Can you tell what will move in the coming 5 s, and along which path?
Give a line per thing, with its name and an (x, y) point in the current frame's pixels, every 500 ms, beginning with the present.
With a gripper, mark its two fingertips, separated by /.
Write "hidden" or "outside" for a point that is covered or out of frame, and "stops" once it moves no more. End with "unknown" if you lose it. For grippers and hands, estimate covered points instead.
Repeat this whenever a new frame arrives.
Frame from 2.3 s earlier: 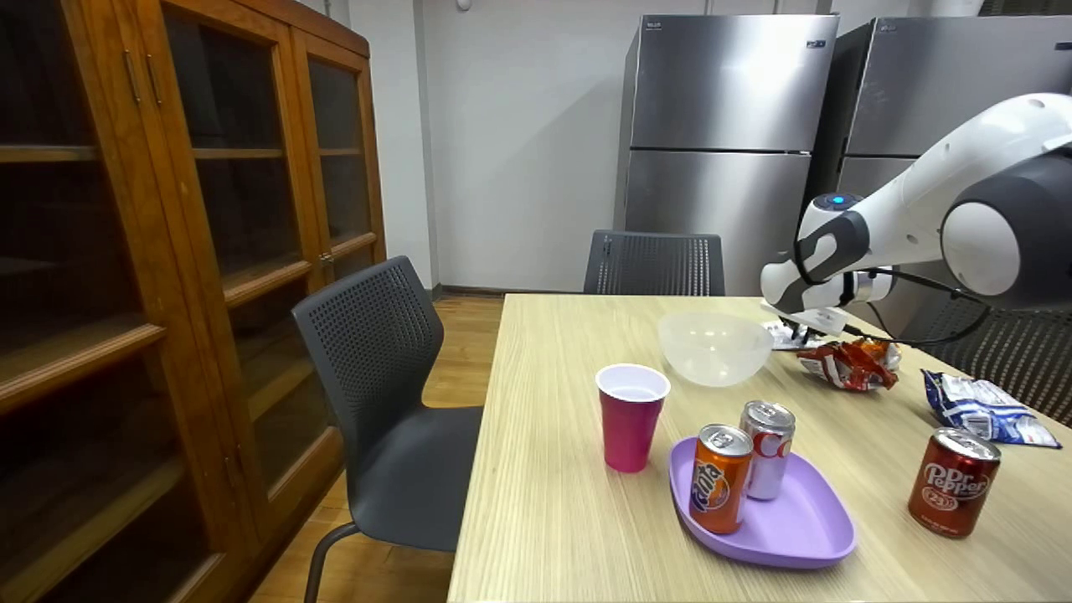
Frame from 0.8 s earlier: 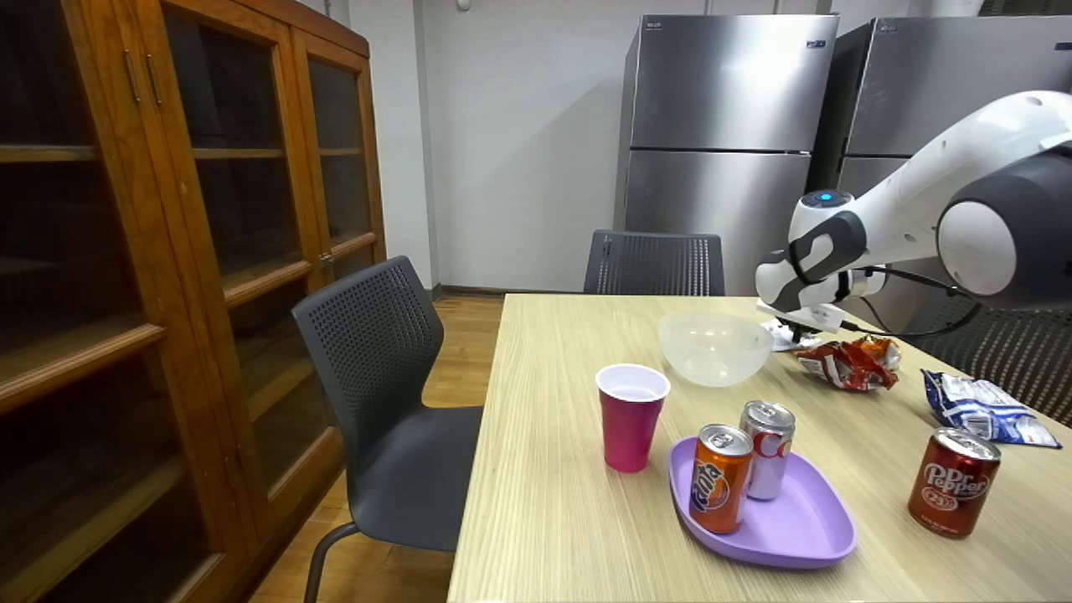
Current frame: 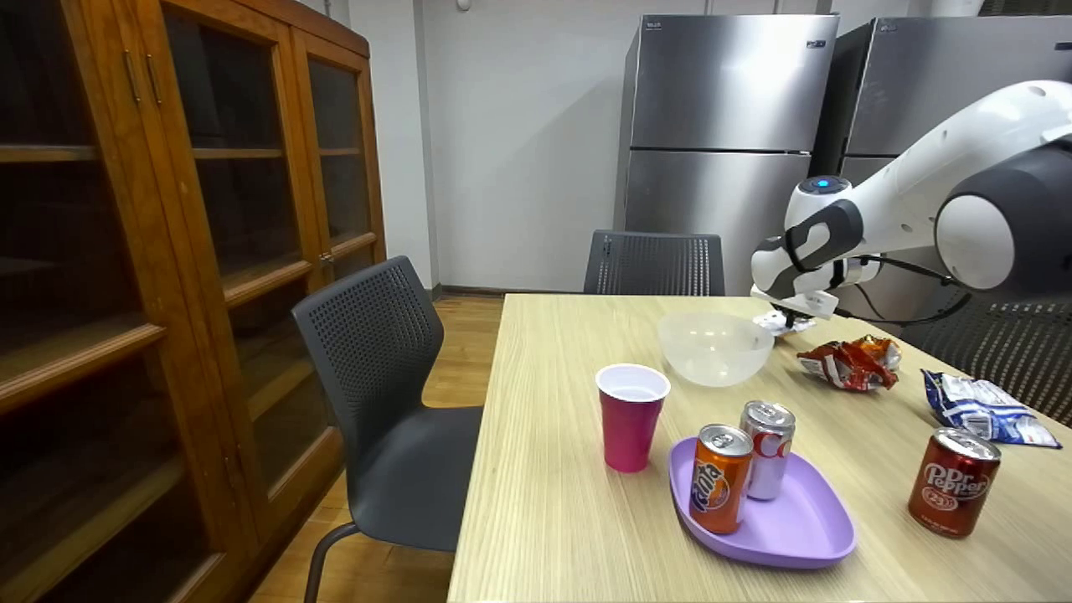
white snack packet: (782, 323) (778, 309) (769, 293) (758, 280) (744, 273) (739, 273) (739, 276) (753, 284) (764, 300) (754, 303) (743, 321)
gripper: (791, 324)/(791, 324) (785, 309)/(785, 309) (777, 291)/(777, 291) (765, 278)/(765, 278) (751, 271)/(751, 271) (746, 271)/(746, 271) (750, 271)/(749, 271) (766, 279)/(766, 279) (780, 296)/(780, 295) (772, 297)/(772, 297) (753, 310)/(752, 310)

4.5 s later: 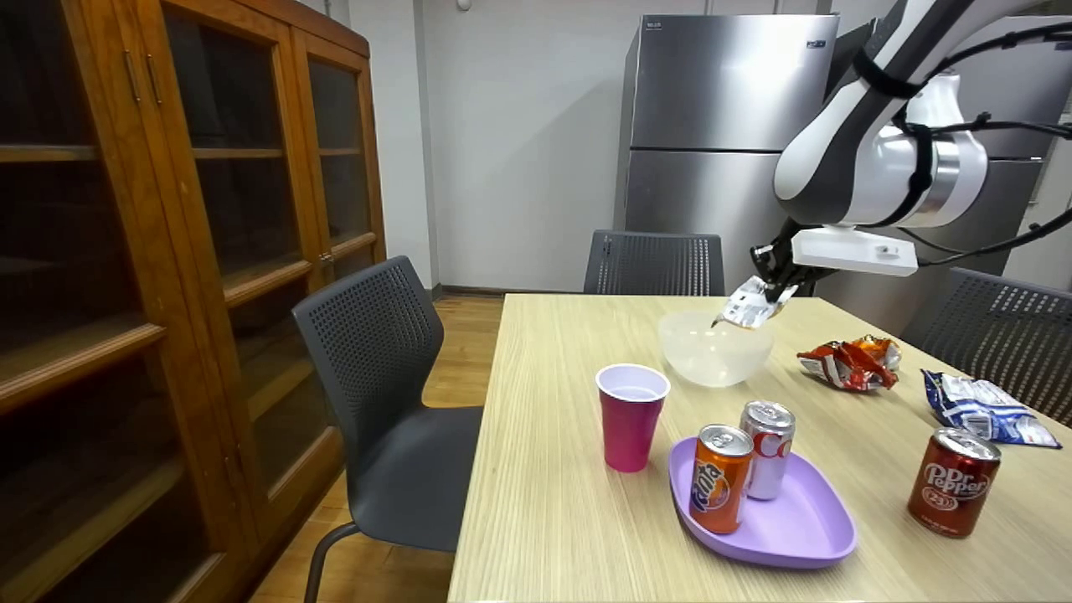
white snack packet: (754, 303) (742, 322) (730, 340) (720, 355) stops
gripper: (771, 298)/(770, 298) (752, 312)/(751, 312) (738, 324)/(737, 324) (745, 323)/(724, 324) (787, 305)/(738, 306) (850, 296)/(796, 297) (860, 297)/(805, 297) (892, 317)/(832, 313) (880, 340)/(820, 330) (861, 345)/(804, 330) (860, 349)/(805, 332)

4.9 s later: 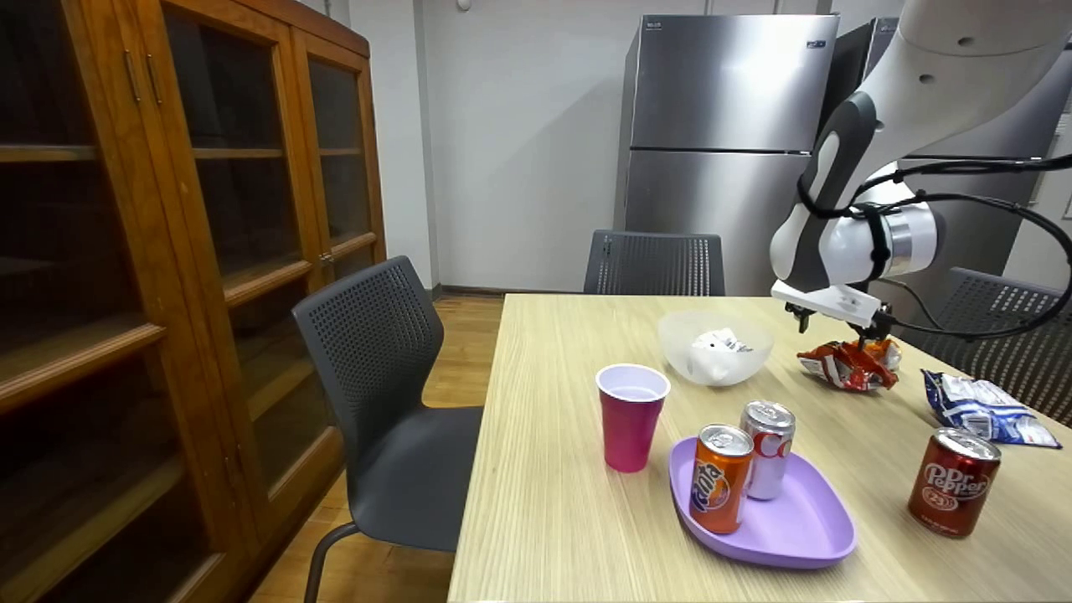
red chip bag: (846, 365) (843, 364) (841, 363) (835, 360) (823, 346) (803, 316) (774, 295) (738, 295) (716, 309) (713, 326) (715, 342)
gripper: (860, 348)/(805, 332) (857, 351)/(804, 335) (844, 351)/(811, 341) (825, 345)/(823, 345) (811, 332)/(811, 332) (796, 297)/(795, 297) (765, 275)/(765, 275) (729, 278)/(729, 278) (703, 293)/(702, 292) (705, 308)/(695, 306) (730, 306)/(691, 298)

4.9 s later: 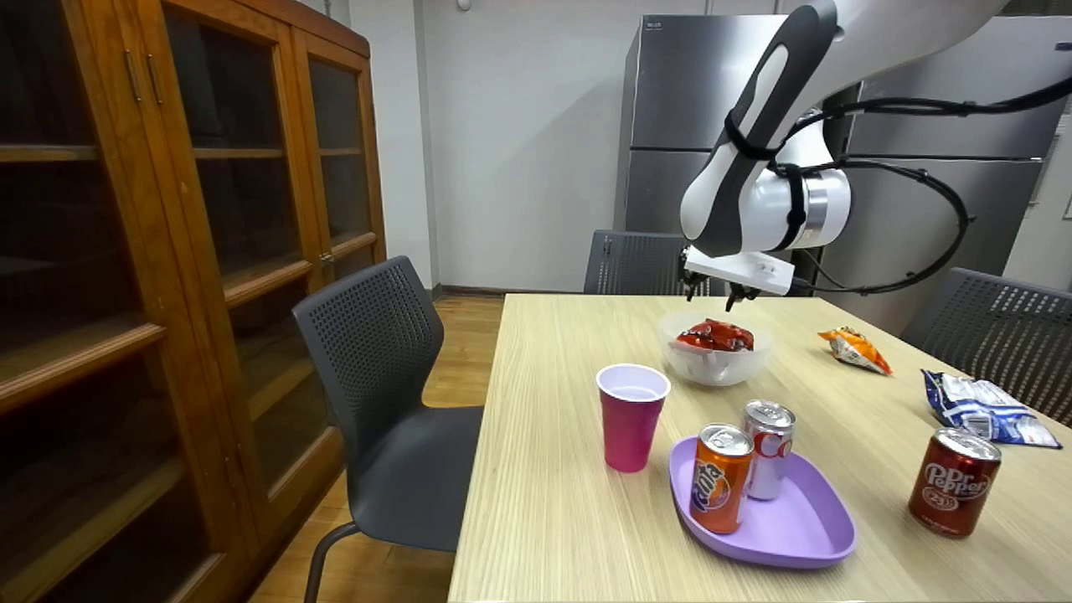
gripper: (725, 306)/(690, 299) (761, 302)/(709, 291) (799, 299)/(746, 290) (838, 296)/(782, 288) (855, 296)/(799, 287) (847, 298)/(792, 290) (840, 306)/(785, 301) (854, 306)/(800, 301) (883, 308)/(828, 302) (906, 317)/(851, 311) (906, 330)/(852, 323)

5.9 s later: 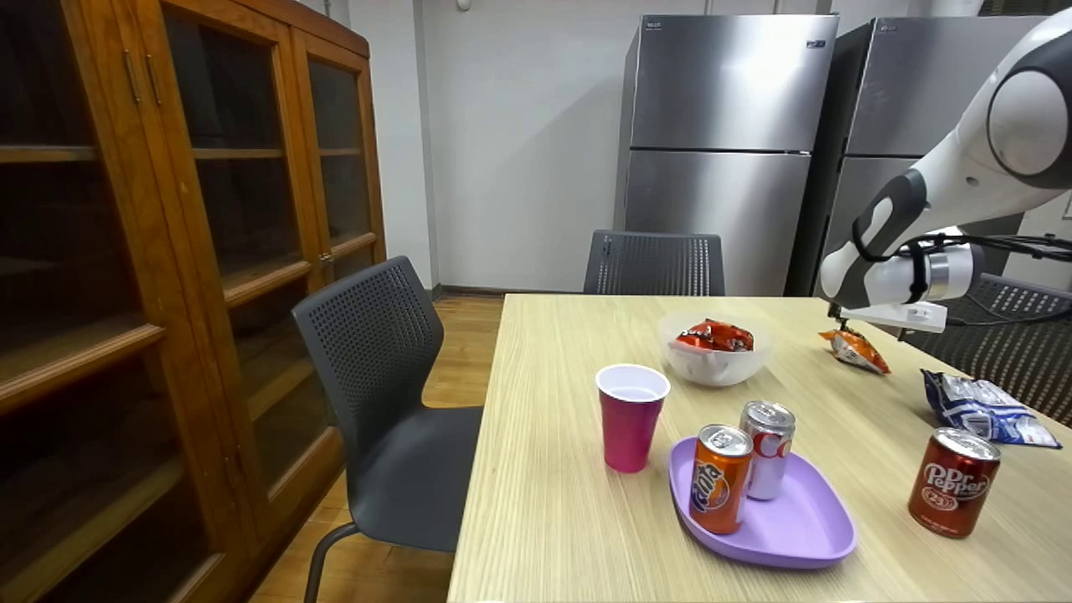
orange chip bag: (856, 350) (860, 351) (865, 352) (867, 349) (860, 343) (845, 324) (822, 306) (794, 294) (765, 283) (739, 285) (727, 294)
gripper: (898, 337)/(845, 331) (898, 338)/(845, 333) (881, 338)/(856, 336) (868, 338)/(868, 337) (866, 334)/(865, 334) (856, 312)/(855, 312) (831, 295)/(830, 295) (803, 281)/(803, 281) (775, 269)/(775, 269) (746, 270)/(745, 270) (731, 279)/(731, 279)

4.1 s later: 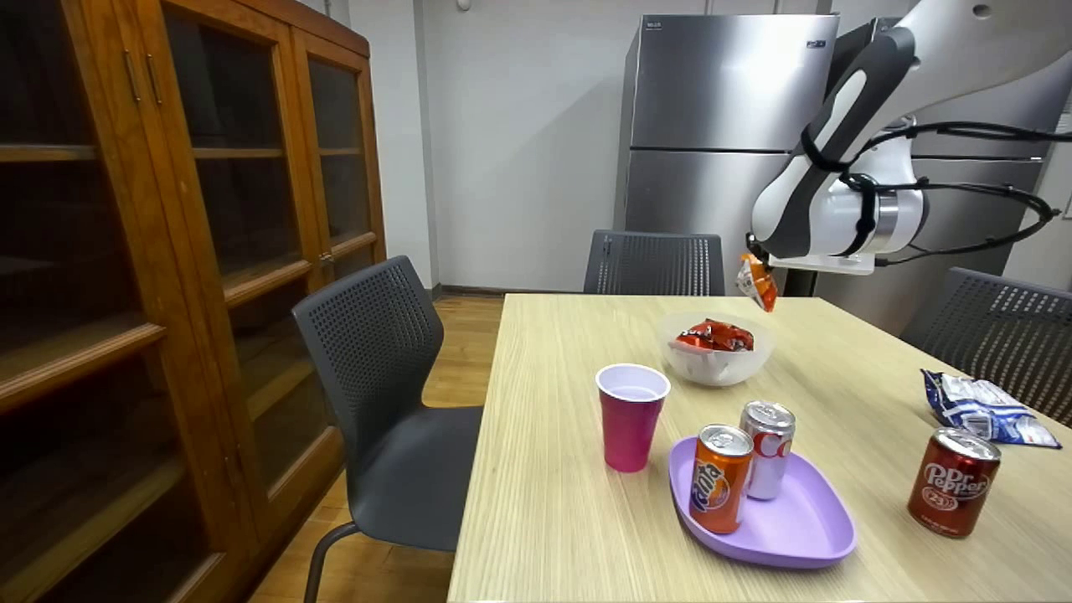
orange chip bag: (757, 281) (732, 286) (726, 297) (726, 314) (729, 328) stops
gripper: (766, 269)/(766, 269) (740, 272)/(740, 272) (731, 282)/(730, 282) (732, 298)/(732, 298) (737, 318)/(737, 318) (742, 323)/(741, 323) (757, 319)/(732, 320) (775, 296)/(728, 297) (795, 280)/(747, 280) (832, 282)/(781, 280) (873, 290)/(818, 285)

